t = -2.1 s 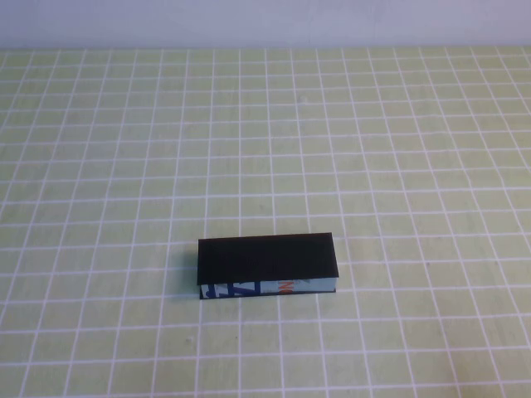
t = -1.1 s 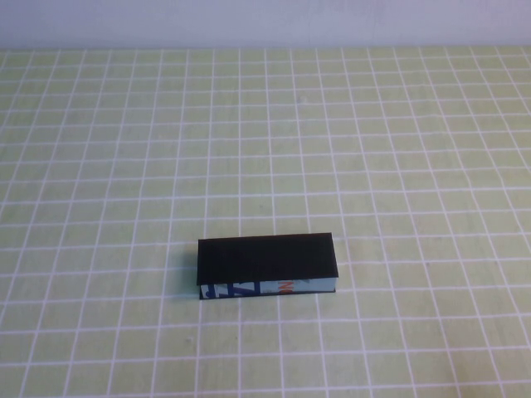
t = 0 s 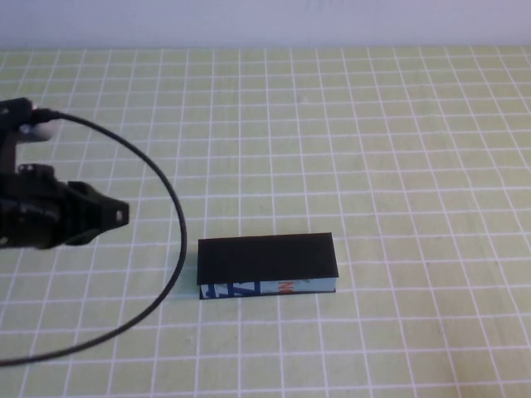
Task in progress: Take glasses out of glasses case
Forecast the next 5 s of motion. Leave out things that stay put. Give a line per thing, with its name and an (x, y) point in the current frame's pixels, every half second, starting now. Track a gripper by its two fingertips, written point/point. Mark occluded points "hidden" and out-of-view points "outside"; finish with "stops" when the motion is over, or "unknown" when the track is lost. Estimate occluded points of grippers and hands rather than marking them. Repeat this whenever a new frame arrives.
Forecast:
robot's left gripper: (123, 216)/(123, 216) (194, 212)/(194, 212) (207, 232)/(207, 232) (209, 234)/(209, 234) (209, 234)/(209, 234) (208, 234)/(208, 234) (208, 234)/(208, 234) (208, 234)/(208, 234) (209, 232)/(209, 232) (175, 189)/(175, 189) (206, 266)/(206, 266)
robot's right gripper: outside outside outside outside (441, 270)/(441, 270) (278, 302)/(279, 296) (267, 291)/(270, 265) (268, 288)/(268, 264) (262, 265)/(262, 262) (264, 238)/(264, 236) (265, 230)/(266, 229)

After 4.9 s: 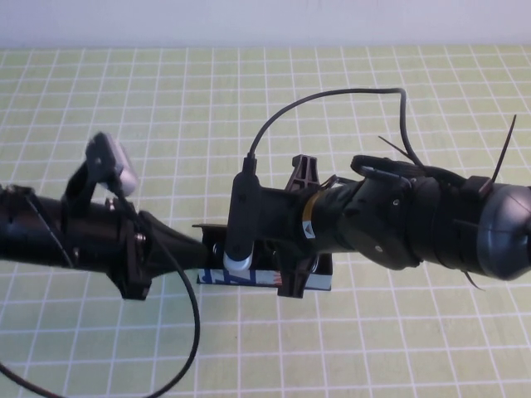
black glasses case: (265, 257) (265, 257) (263, 259) (264, 254) (265, 231) (265, 245) (268, 232) stops
black-framed glasses: (265, 258) (265, 258) hidden (265, 252) (265, 252) (265, 252) (266, 256) (266, 256) (266, 256) (266, 253) (266, 240)
robot's right gripper: (265, 231)/(265, 230) (265, 229)/(265, 228) (247, 257)/(255, 243) (263, 276)/(263, 276) (265, 189)/(265, 189) (271, 209)/(271, 209) (263, 212)/(263, 211) (266, 264)/(269, 242) (262, 263)/(264, 241) (265, 262)/(266, 240) (265, 248)/(265, 245)

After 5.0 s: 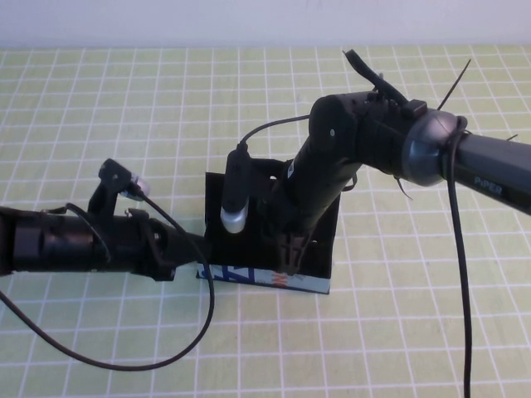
black-framed glasses: (266, 240) (353, 201) (426, 250) (404, 289) stops
robot's left gripper: (211, 248)/(211, 248) (177, 158)/(177, 158) (134, 141)/(134, 141) (132, 138)/(132, 138) (108, 126)/(108, 126) (20, 243)/(20, 243) (12, 325)/(12, 325) (5, 324)/(5, 324) stops
robot's right gripper: (265, 248)/(265, 245) (307, 176)/(309, 174) (421, 258)/(423, 258) (395, 281)/(399, 281) (401, 290)/(426, 288) outside outside outside outside outside outside

